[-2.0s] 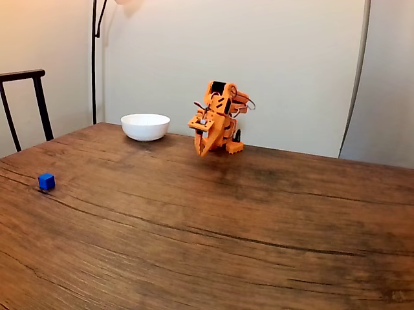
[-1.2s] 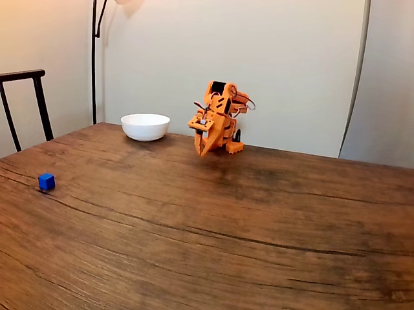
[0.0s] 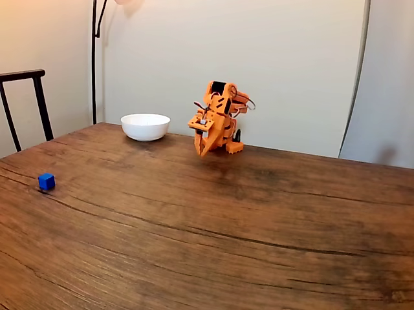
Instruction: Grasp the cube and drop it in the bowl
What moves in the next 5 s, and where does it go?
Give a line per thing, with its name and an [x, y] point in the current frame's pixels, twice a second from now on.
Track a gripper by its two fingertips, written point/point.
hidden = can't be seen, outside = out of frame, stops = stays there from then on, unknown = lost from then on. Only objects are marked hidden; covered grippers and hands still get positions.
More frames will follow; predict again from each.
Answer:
gripper: [198, 152]/[197, 152] [198, 152]/[197, 152] [198, 152]/[197, 152] [192, 144]/[191, 144] [178, 93]/[178, 93] [157, 78]/[156, 78] [130, 69]/[130, 69] [95, 72]/[95, 72] [63, 61]/[63, 62] [40, 78]/[40, 78] [28, 112]/[29, 117]

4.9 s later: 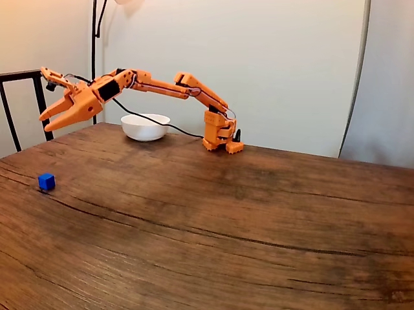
blue cube: [47, 181] [47, 181] [47, 181] [47, 181] [47, 181] [47, 181] [47, 181] [46, 185] [46, 185] [39, 167] [48, 154]
gripper: [28, 107]/[29, 111] [34, 132]/[34, 136] [35, 166]/[28, 157] [35, 167]/[29, 158] [37, 168]/[31, 159] [34, 177]/[30, 169] [33, 178]/[29, 172] [34, 179]/[32, 176] [34, 179]/[32, 177] [29, 153]/[27, 151] [34, 139]/[34, 140]

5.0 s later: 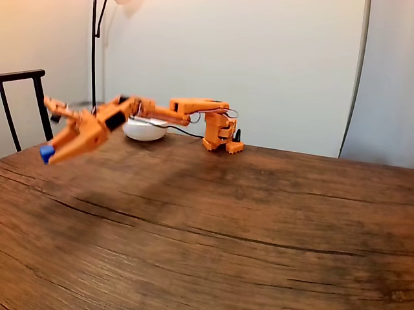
blue cube: [48, 154] [61, 112] [83, 79] [100, 51] [111, 46] [134, 64] [148, 97] [149, 121] hidden hidden hidden
gripper: [34, 139]/[34, 140] [48, 97]/[48, 100] [72, 69]/[74, 73] [89, 34]/[91, 40] [97, 28]/[99, 33] [122, 54]/[126, 57] [135, 89]/[140, 91] [134, 105]/[144, 109] [129, 96]/[133, 98] [154, 90]/[154, 91] [199, 67]/[199, 67]

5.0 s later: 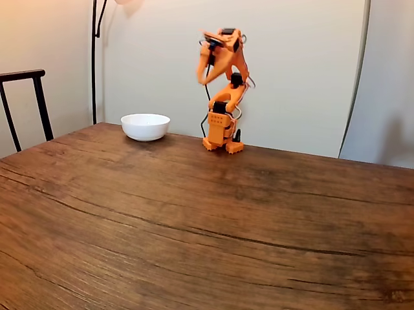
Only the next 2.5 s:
gripper: [199, 67]/[199, 67] [219, 87]/[219, 87] [217, 125]/[217, 125] [219, 148]/[219, 148] [213, 155]/[213, 155] [210, 155]/[210, 155]

